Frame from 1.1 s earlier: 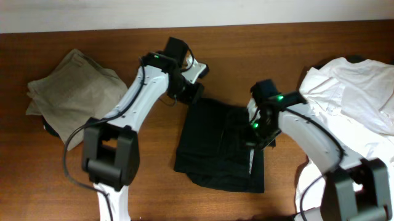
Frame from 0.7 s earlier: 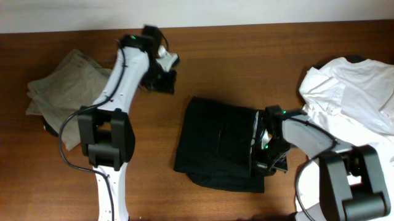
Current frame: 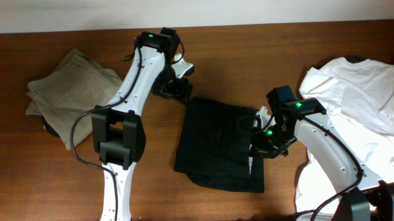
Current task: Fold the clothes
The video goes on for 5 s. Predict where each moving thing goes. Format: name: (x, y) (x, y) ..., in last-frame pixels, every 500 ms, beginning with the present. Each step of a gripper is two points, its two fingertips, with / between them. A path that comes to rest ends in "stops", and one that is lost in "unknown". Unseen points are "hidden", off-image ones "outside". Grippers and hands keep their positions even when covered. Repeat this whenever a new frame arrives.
black folded shorts: (222, 146) (222, 145) (222, 143) (232, 131) (257, 120) (236, 108) (170, 73) (97, 40) (88, 26) (88, 69) (84, 79)
khaki folded garment: (75, 98) (75, 98) (75, 98) (75, 98) (75, 98) (75, 98) (75, 98) (75, 98) (75, 98) (73, 103) (70, 105)
robot's left gripper: (170, 100)/(188, 105) (154, 131)/(171, 133) (186, 118)/(186, 118) (183, 108)/(192, 113) (195, 112)/(209, 116) (240, 126)/(250, 127) (157, 61)/(158, 61) (96, 45)/(97, 45) (79, 16)/(80, 16) (76, 77)/(78, 76) (50, 63)/(57, 61)
robot's right gripper: (250, 155)/(251, 155) (247, 146)/(247, 146) (252, 174)/(252, 174) (255, 137)/(255, 137) (279, 110)/(280, 110) (266, 138)/(266, 138) (281, 122)/(281, 122) (281, 128)/(281, 128) (281, 133)/(282, 134) stops

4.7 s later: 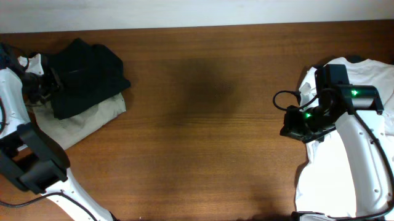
black folded shorts: (84, 76) (84, 81) (70, 84) stops
khaki folded garment: (70, 105) (70, 105) (63, 110) stops
robot's left gripper: (63, 92)/(72, 86) (71, 95)/(71, 95) (27, 66)/(31, 64) (49, 65)/(62, 62) (91, 84)/(132, 93) (91, 84)/(132, 93) (92, 85)/(132, 94) (91, 85)/(132, 94) (104, 61)/(143, 80) (117, 135)/(149, 146) (112, 137)/(145, 146)
robot's right gripper: (281, 133)/(282, 133) (281, 134)/(282, 134) (281, 133)/(282, 133) (283, 119)/(283, 120) (287, 101)/(322, 101) (302, 125)/(346, 117) (268, 145)/(299, 137) stops

